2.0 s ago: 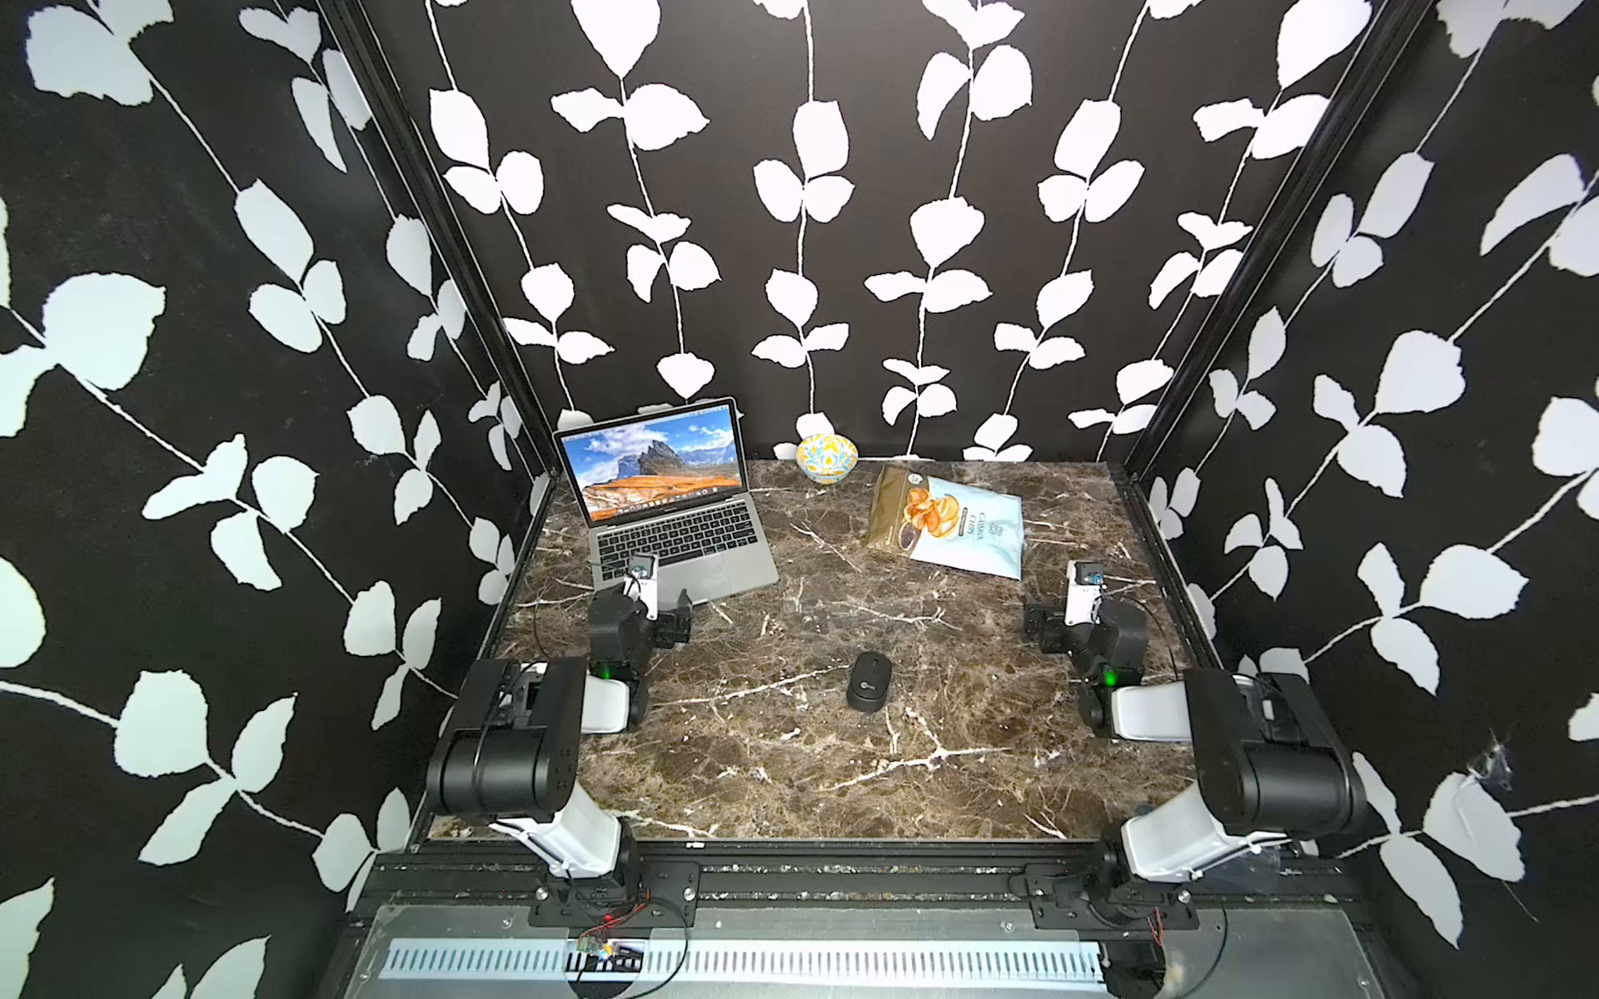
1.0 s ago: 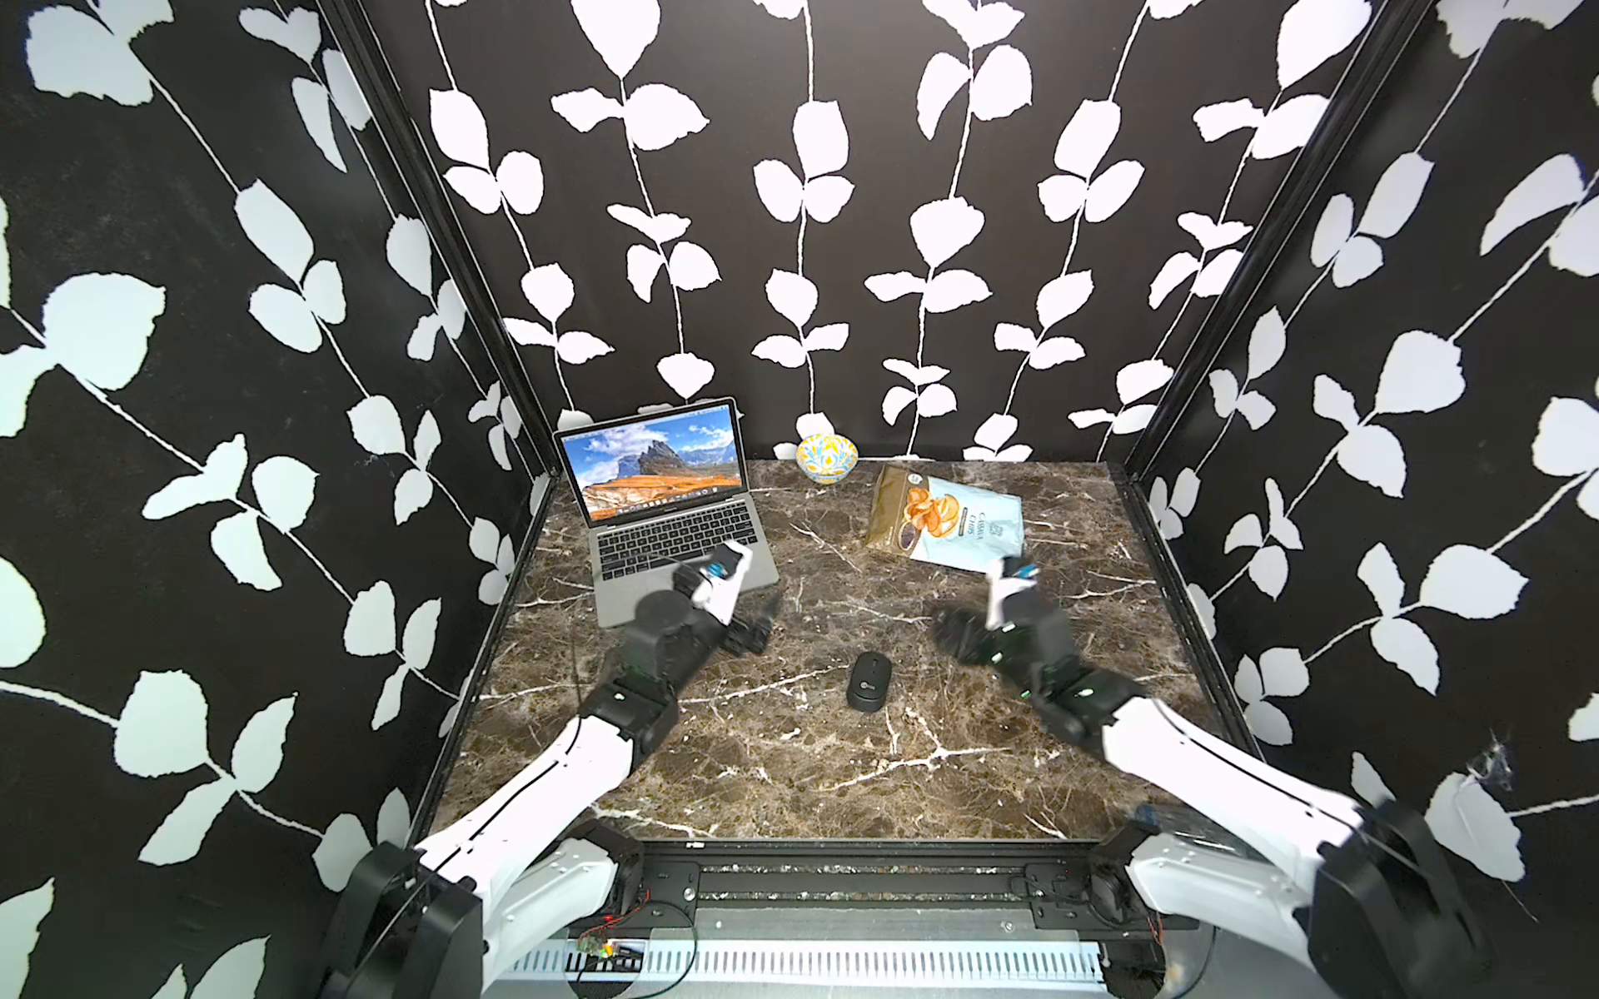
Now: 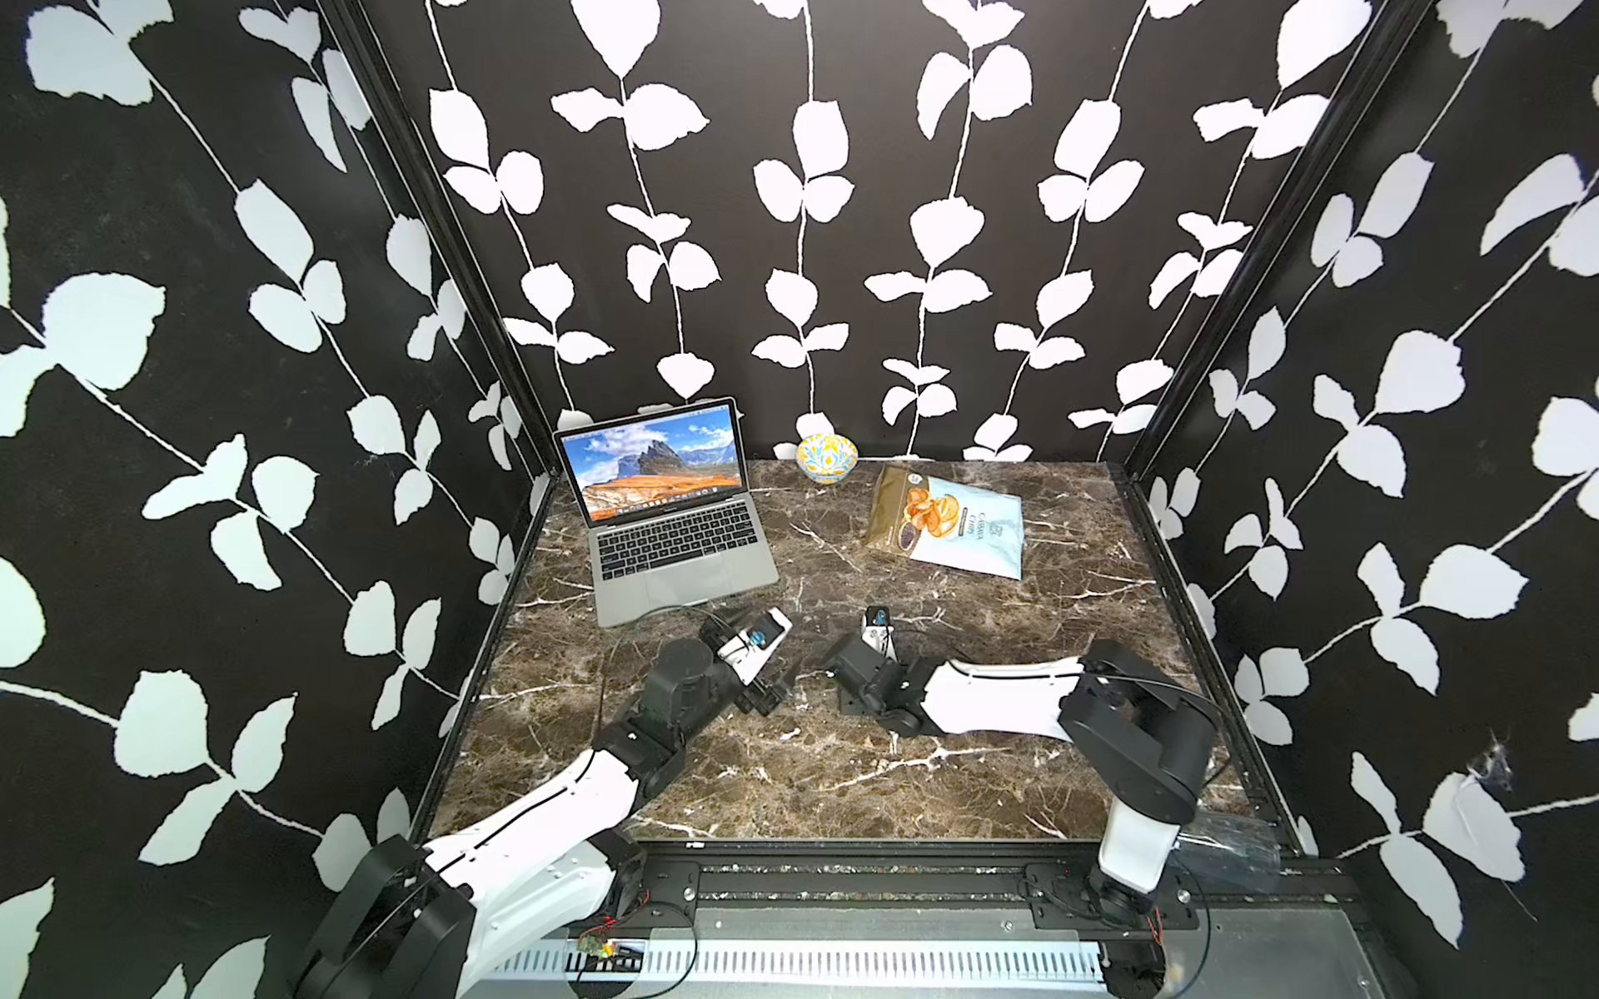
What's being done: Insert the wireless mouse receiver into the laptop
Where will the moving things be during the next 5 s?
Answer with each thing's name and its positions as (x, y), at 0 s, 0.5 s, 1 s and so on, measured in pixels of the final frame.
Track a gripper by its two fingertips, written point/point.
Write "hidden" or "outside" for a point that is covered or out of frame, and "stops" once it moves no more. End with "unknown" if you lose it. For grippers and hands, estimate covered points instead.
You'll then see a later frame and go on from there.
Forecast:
black wireless mouse: hidden (884, 687) (899, 727) (899, 727) (876, 723) (868, 720) (855, 723) (832, 733) (834, 738) stops
black mouse battery cover: hidden hidden hidden hidden (890, 714) (888, 714) (891, 736) (901, 781) stops
robot's left gripper: (755, 610)/(800, 657) (841, 659)/(857, 725) (880, 703)/(883, 733) (879, 727)/(882, 744) (848, 735)/(855, 743) (850, 748)/(857, 755) (834, 742)/(841, 744) (822, 756)/(831, 755) stops
robot's right gripper: (847, 678)/(881, 680) (865, 698)/(887, 683) (880, 741)/(892, 725) (881, 735)/(901, 719) (885, 733)/(901, 696) (874, 739)/(877, 720) (885, 692)/(902, 673) (855, 717)/(862, 712) (849, 722)/(857, 717) (845, 731)/(851, 726) (843, 734)/(848, 731)

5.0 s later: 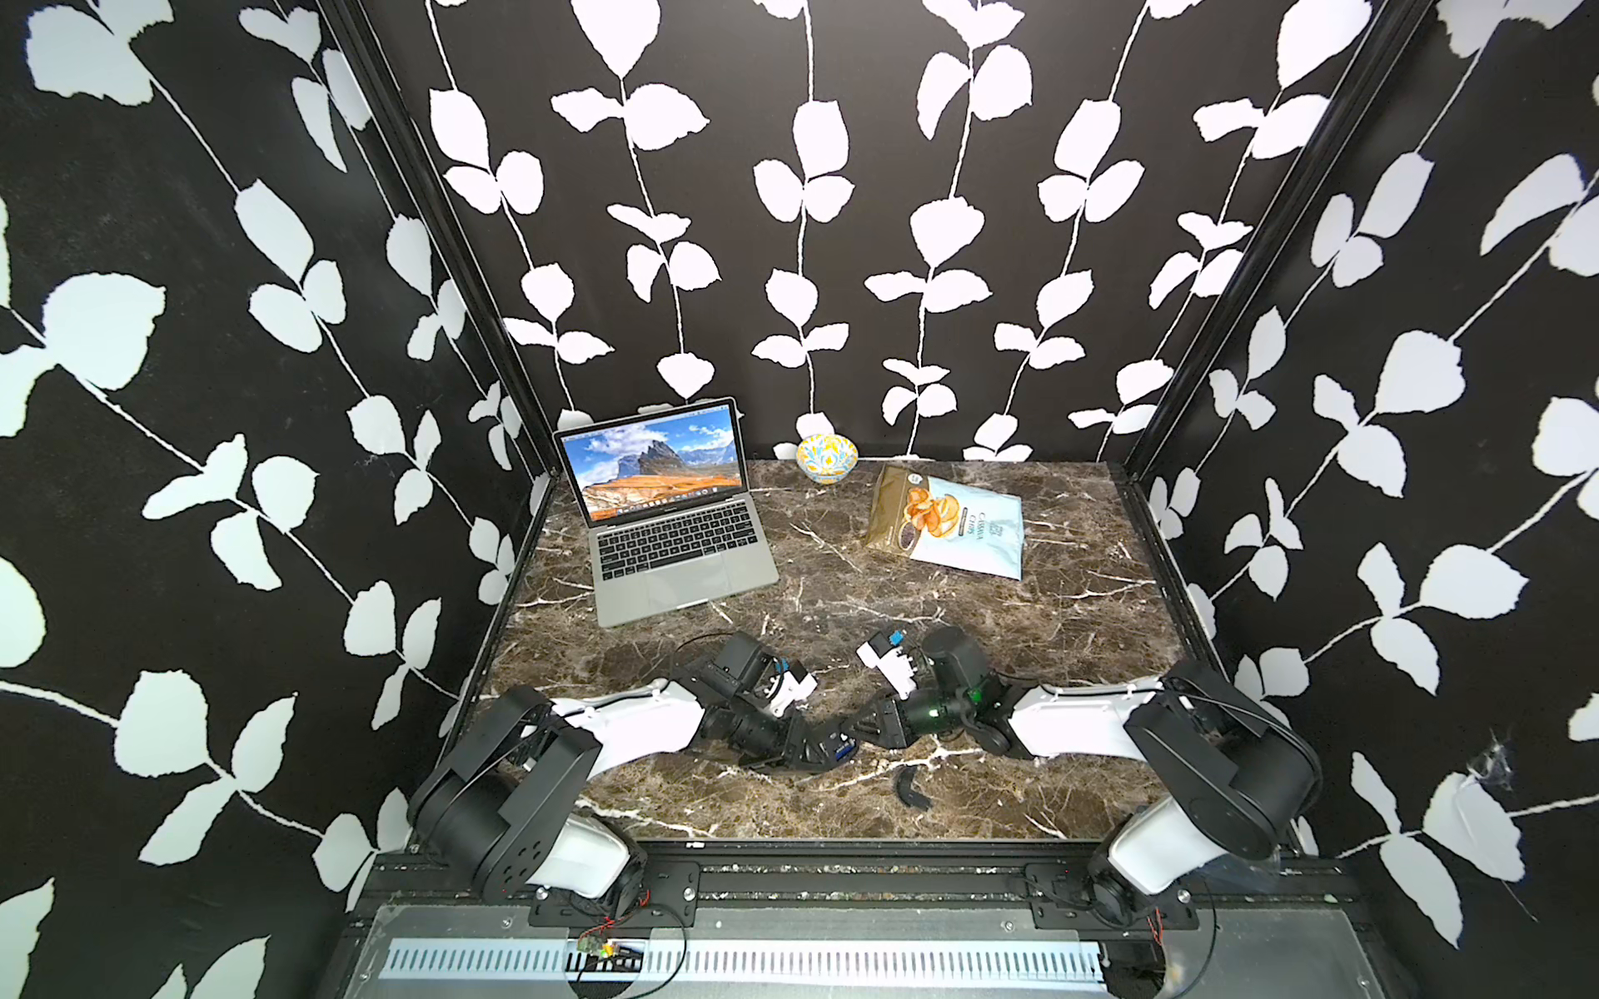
tiny USB receiver: (842, 737) (842, 733) (842, 732) (842, 732) (842, 732) (839, 736) (837, 740) (835, 729) (822, 712) hidden hidden
robot's left gripper: (820, 767)/(828, 765) (819, 763)/(827, 761) (819, 761)/(828, 760) (821, 762)/(829, 760) (821, 761)/(829, 760) (816, 769)/(824, 767) (813, 776)/(821, 774) (815, 765)/(823, 764) (781, 725)/(788, 726) stops
robot's right gripper: (843, 734)/(848, 731) (840, 731)/(842, 729) (850, 726)/(859, 720) (846, 726)/(855, 721) (841, 725)/(849, 720) (837, 732)/(844, 727) (835, 736)/(841, 732) (842, 737)/(845, 731) (869, 686)/(886, 676) (880, 690)/(900, 682) (892, 685)/(912, 678)

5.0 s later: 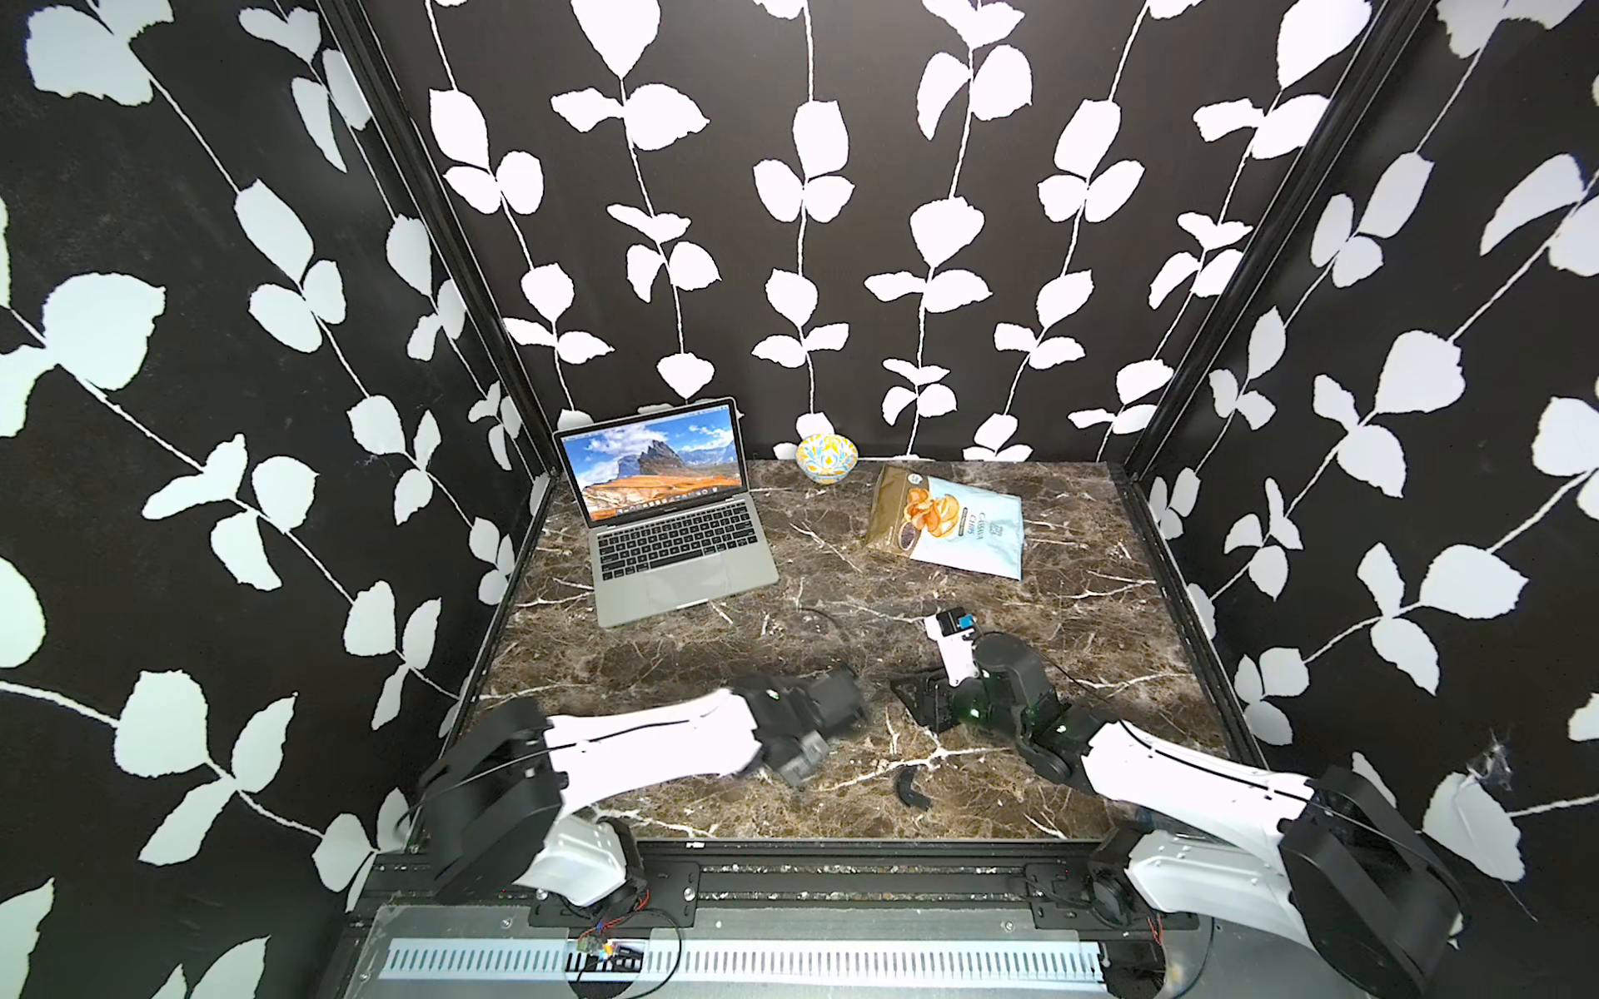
open silver laptop: (667, 512) (667, 512) (667, 512) (667, 512) (682, 509) (750, 557) (764, 564) stops
robot's left gripper: (783, 727)/(790, 734) (777, 751)/(802, 750) (641, 635)/(692, 608) (575, 603)/(616, 567) (604, 565)/(638, 534) (662, 561)/(695, 538) (637, 544)/(684, 525) (674, 612)/(726, 601) stops
robot's right gripper: (892, 685)/(912, 678) (877, 681)/(898, 678) (819, 615)/(844, 617) (764, 563)/(787, 567) (752, 583)/(770, 583) (772, 675)/(791, 670) (826, 644)/(853, 647) (819, 764)/(847, 771) (809, 756)/(835, 761) (808, 749)/(830, 750) (796, 743)/(814, 741)

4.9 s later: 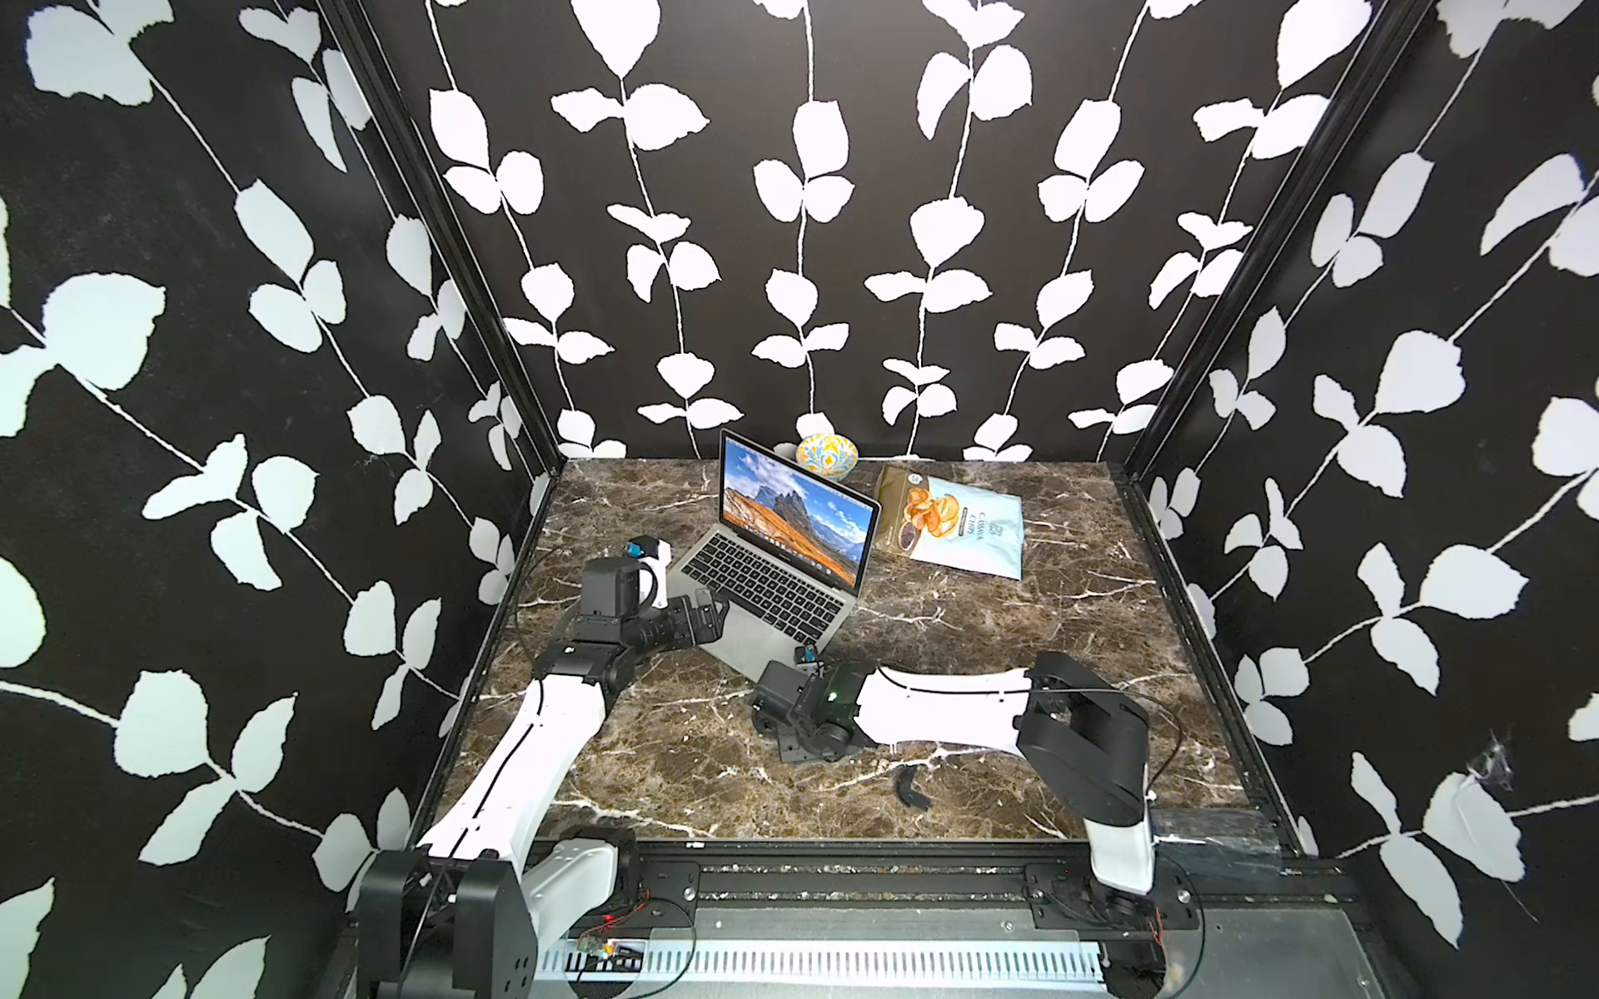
robot's left gripper: (674, 613)/(726, 603) (675, 613)/(727, 603) (675, 613)/(727, 603) (675, 613)/(727, 604) (680, 596)/(731, 585) (675, 560)/(719, 545) (689, 550)/(727, 536) stops
robot's right gripper: (795, 742)/(814, 741) (804, 748)/(819, 746) (800, 755)/(815, 752) (807, 754)/(814, 753) (859, 725)/(865, 722) (855, 657)/(859, 653) (850, 637)/(853, 633) (846, 630)/(849, 627) stops

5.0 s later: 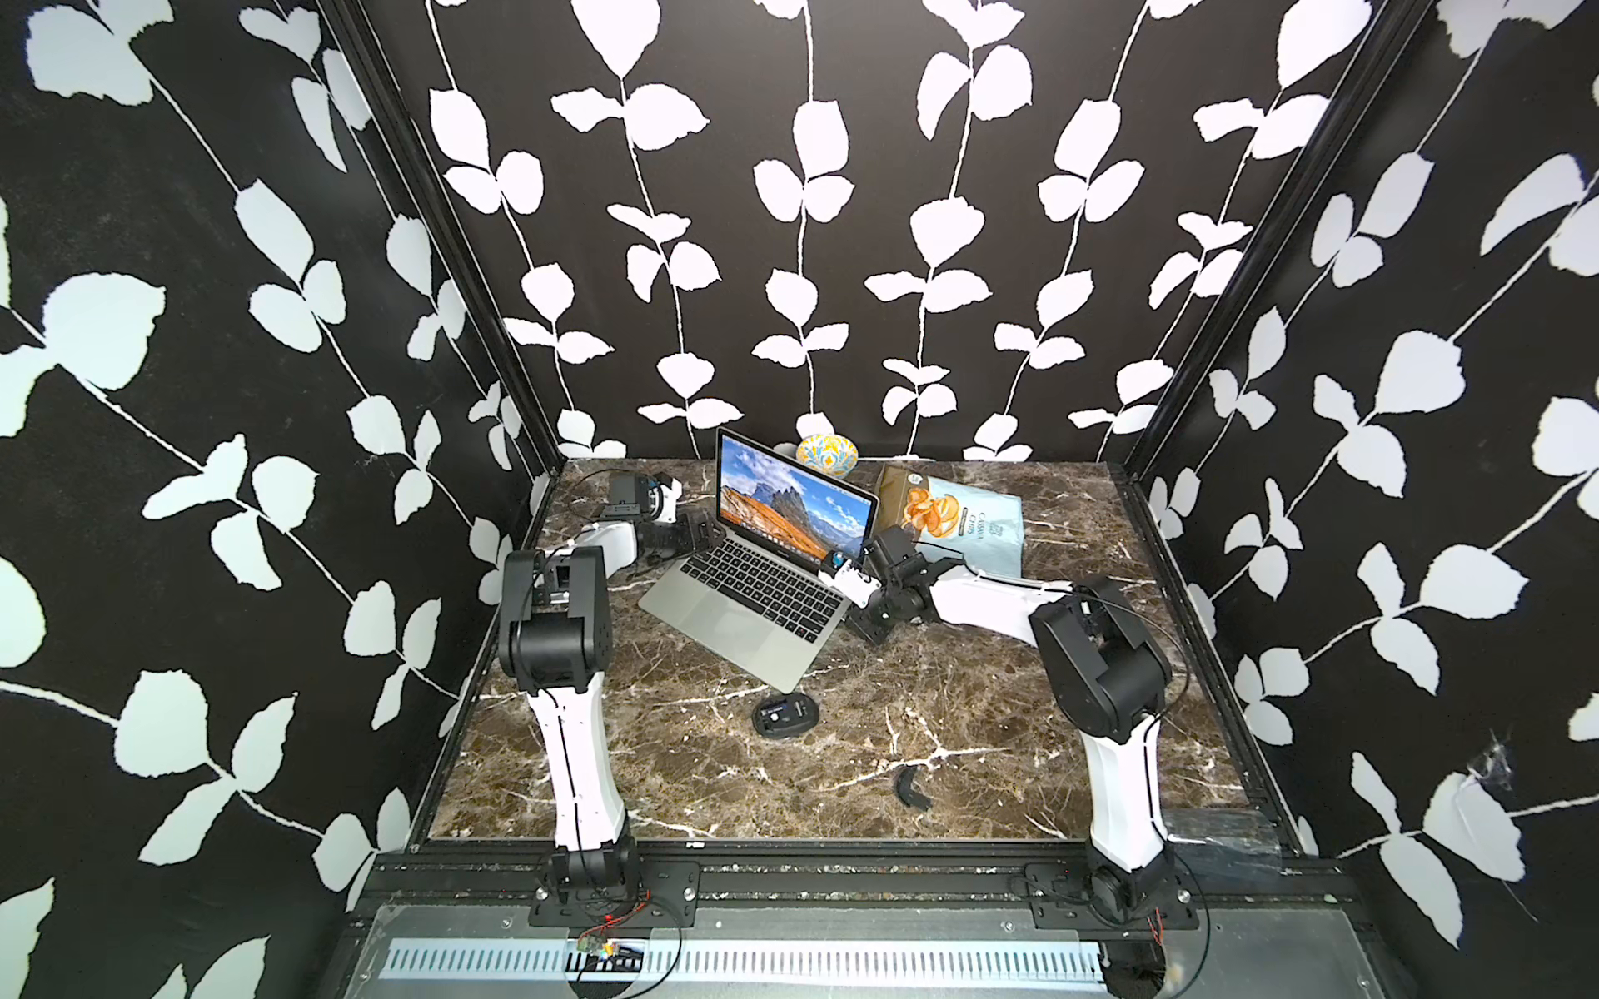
open silver laptop: (762, 562) (762, 562) (762, 562) (764, 562) (764, 562) (767, 559) (797, 552) (845, 557) (864, 559) stops
blue and gold snack bag: (947, 522) (947, 522) (947, 522) (947, 522) (947, 522) (947, 522) (947, 522) (970, 517) stops
tiny USB receiver: hidden hidden hidden (849, 604) (849, 604) hidden hidden (947, 559) stops
robot's left gripper: (690, 548)/(726, 535) (690, 548)/(726, 535) (692, 548)/(727, 534) (693, 548)/(728, 536) (694, 548)/(730, 536) (694, 548)/(730, 536) (714, 561)/(747, 547) (769, 596)/(802, 580) (729, 605)/(777, 609) (736, 656)/(786, 665) (734, 657)/(786, 666)
robot's right gripper: (845, 624)/(847, 621) (844, 625)/(847, 622) (842, 624)/(844, 620) (837, 625)/(848, 615) (837, 618)/(857, 619) (829, 615)/(846, 619) (866, 587)/(880, 592) (931, 566)/(957, 574) (895, 738)/(918, 736) (887, 788)/(908, 788) (896, 776)/(902, 776)

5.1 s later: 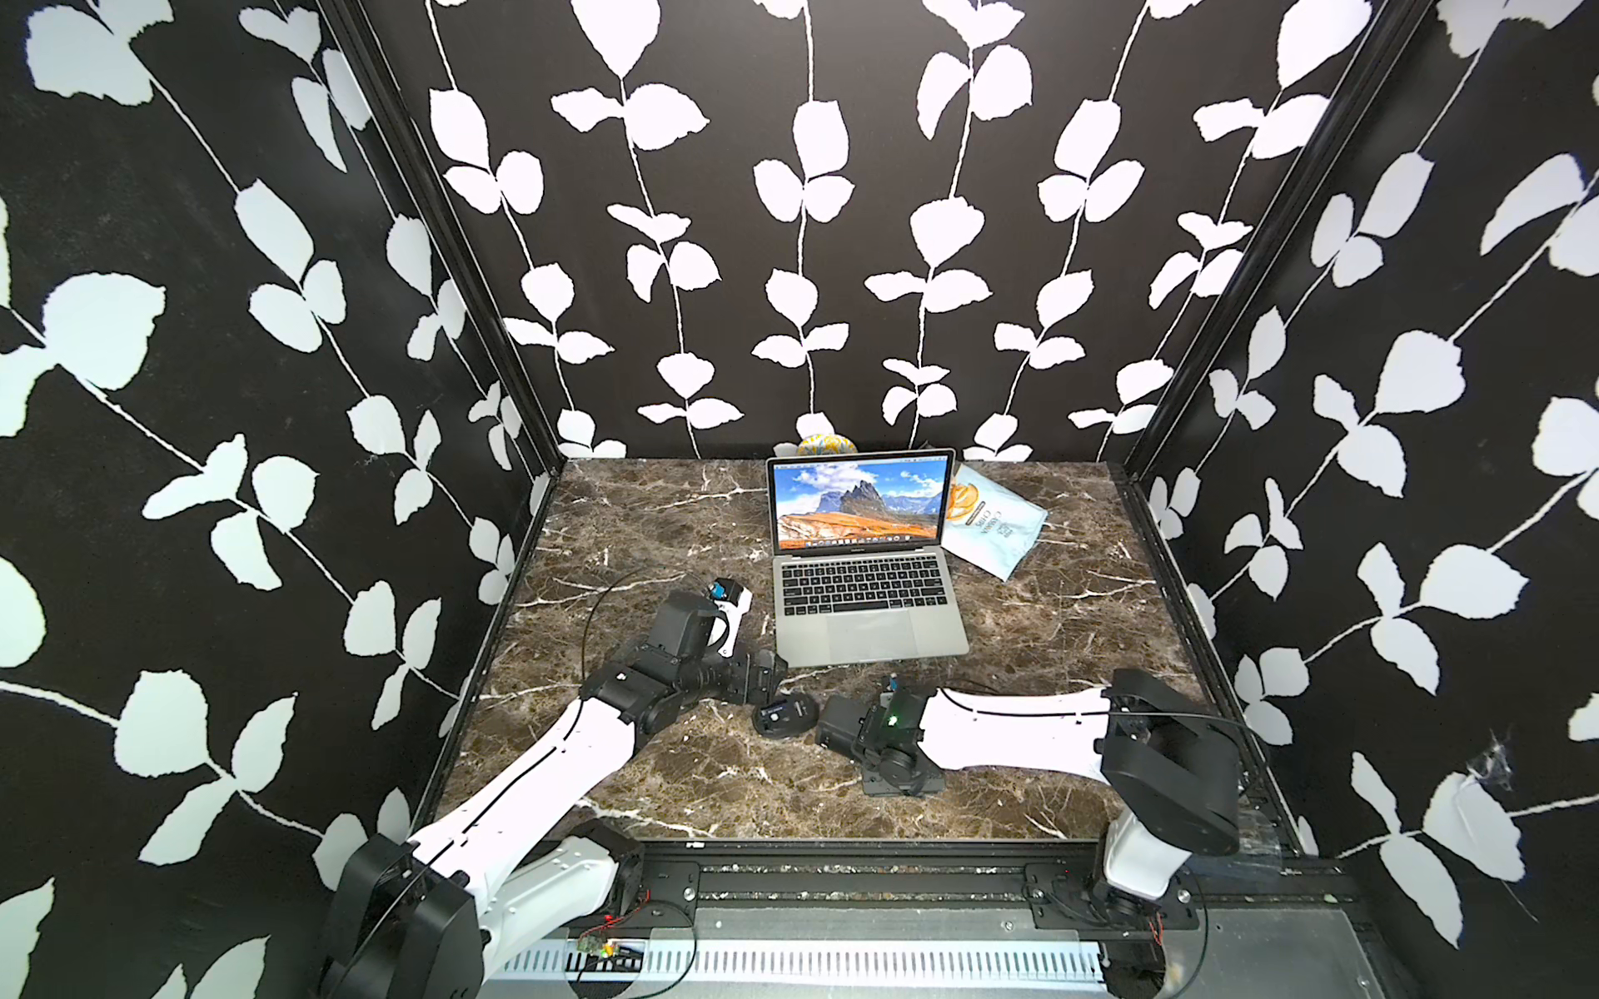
black wireless mouse: (784, 714) (789, 717) (796, 722) (804, 721) (799, 717) hidden hidden hidden (837, 737) (870, 747) (879, 747)
black mouse battery cover: hidden hidden hidden hidden hidden hidden hidden hidden (967, 719) (928, 727) (922, 719)
robot's left gripper: (734, 657)/(786, 667) (758, 705)/(806, 713) (781, 740)/(829, 755) (782, 744)/(832, 760) (758, 687)/(808, 723) (773, 724)/(824, 756) (791, 717)/(838, 749) (785, 721)/(824, 749) (813, 739)/(837, 765) (856, 742)/(870, 775) (861, 742)/(874, 775)
robot's right gripper: (900, 776)/(901, 776) (921, 754)/(921, 754) (949, 739)/(949, 739) (965, 732)/(965, 732) (971, 701)/(971, 701) (957, 698)/(957, 698) (960, 711)/(960, 711) (963, 713)/(963, 713) (963, 704)/(963, 704) (924, 718)/(924, 718) (904, 722)/(904, 722)

